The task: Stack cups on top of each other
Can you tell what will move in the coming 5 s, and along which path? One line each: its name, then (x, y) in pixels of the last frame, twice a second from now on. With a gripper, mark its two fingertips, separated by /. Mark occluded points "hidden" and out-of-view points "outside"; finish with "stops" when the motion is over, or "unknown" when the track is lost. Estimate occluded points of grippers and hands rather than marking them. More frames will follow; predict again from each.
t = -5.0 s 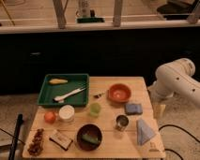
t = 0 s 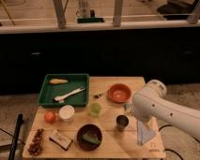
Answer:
robot's right gripper: (150, 130)/(127, 116) (148, 130)/(125, 119) (147, 131)/(123, 121) (146, 131)/(122, 123) (145, 130)/(121, 123) (142, 125)/(119, 118) (138, 125)/(115, 118) (133, 124)/(111, 118) (134, 126)/(112, 119) (130, 127)/(117, 122) (123, 125)/(122, 124)

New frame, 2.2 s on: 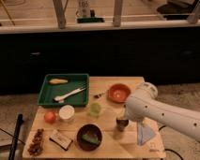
metal cup: (122, 123) (122, 123) (122, 123) (122, 123) (122, 123) (122, 123) (121, 123) (118, 122) (116, 121) (113, 121) (111, 120)
robot's right gripper: (144, 127)/(120, 120) (141, 125)/(118, 118) (134, 124)/(112, 118) (133, 124)/(111, 118) (134, 127)/(113, 120) (128, 127)/(119, 124) (123, 125)/(122, 124) (121, 119)/(120, 119) (120, 114)/(119, 114) (116, 115)/(114, 115) (110, 115)/(109, 115)

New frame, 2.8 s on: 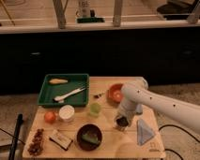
metal cup: (122, 123) (119, 123) (117, 122) (114, 121) (112, 120) (109, 120) (107, 119) (105, 118) (102, 117) (100, 117) (98, 115)
robot's right gripper: (123, 125)/(122, 124) (122, 122)/(120, 122) (121, 115)/(119, 115) (116, 115)/(115, 115) (114, 115)/(113, 115) (110, 115)/(108, 115) (105, 115)/(104, 114) (103, 115)/(101, 115) (101, 116)/(99, 115) (99, 117)/(97, 116) (97, 114)/(96, 114)

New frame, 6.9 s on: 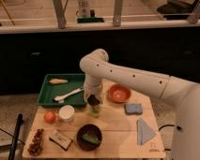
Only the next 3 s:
metal cup: (94, 102) (95, 103) (95, 103) (95, 103) (95, 105) (95, 107) (95, 108)
robot's right gripper: (93, 103)/(92, 103) (94, 104)/(93, 104) (94, 105)/(93, 104) (97, 105)/(89, 104) (104, 107)/(84, 103) (105, 107)/(84, 103) (106, 108)/(84, 104)

